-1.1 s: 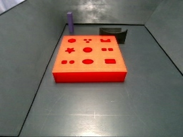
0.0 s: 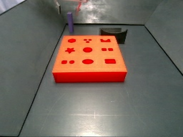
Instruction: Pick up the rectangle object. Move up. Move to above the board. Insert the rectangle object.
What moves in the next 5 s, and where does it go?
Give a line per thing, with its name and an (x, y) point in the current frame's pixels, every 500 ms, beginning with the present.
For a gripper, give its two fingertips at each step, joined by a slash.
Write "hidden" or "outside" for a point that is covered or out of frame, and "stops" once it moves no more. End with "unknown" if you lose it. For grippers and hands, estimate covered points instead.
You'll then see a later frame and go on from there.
purple rectangular peg: (70, 22) (70, 22) (70, 21) (72, 21) (71, 16) (68, 9) (66, 3) (67, 1) (71, 1) (73, 0) hidden
gripper: (77, 16)/(62, 14) (78, 20)/(63, 19) (75, 19)/(68, 18) (76, 18)/(69, 18) (75, 13)/(68, 13) (73, 6)/(66, 5) outside outside outside outside outside

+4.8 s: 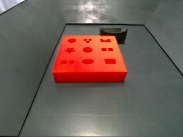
purple rectangular peg: hidden hidden hidden (101, 1) (102, 4) (102, 9) (107, 18) (114, 29) (116, 41) (114, 47) (113, 51)
gripper: outside outside outside outside outside outside (111, 16)/(110, 11) (119, 27)/(119, 22) (118, 40)/(117, 34) (116, 46)/(114, 39) (115, 53)/(112, 46)

